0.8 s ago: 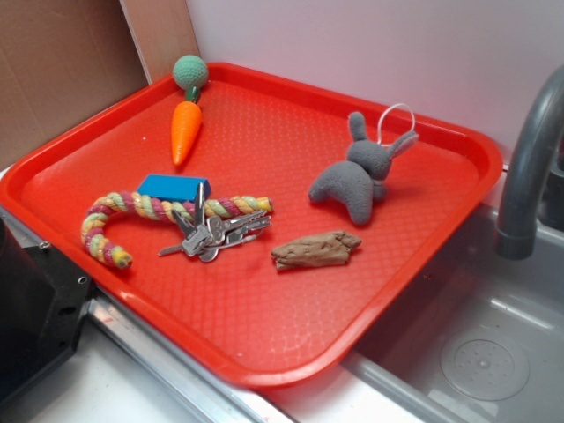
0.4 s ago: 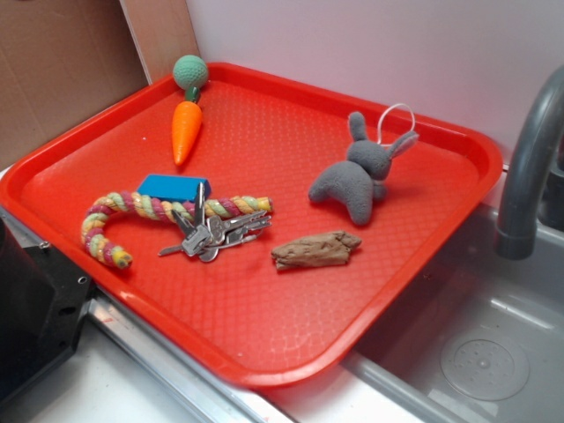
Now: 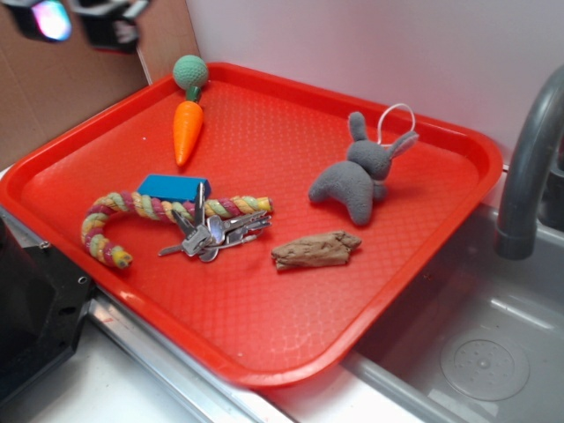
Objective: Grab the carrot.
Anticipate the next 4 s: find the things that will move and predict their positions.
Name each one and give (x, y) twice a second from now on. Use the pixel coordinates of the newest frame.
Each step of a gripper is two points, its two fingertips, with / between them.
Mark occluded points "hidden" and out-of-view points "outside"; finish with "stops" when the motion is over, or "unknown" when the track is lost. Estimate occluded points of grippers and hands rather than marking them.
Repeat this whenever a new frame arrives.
orange toy carrot: (188, 127) (181, 128) (174, 130) (174, 134) (164, 139) (149, 136) (133, 80) hidden hidden
robot's right gripper: (57, 43)/(117, 52) (149, 77)/(207, 79) (141, 120)/(198, 122) (150, 133)/(205, 140) (165, 136)/(205, 143) (146, 131)/(184, 139) (152, 67)/(192, 76) outside outside

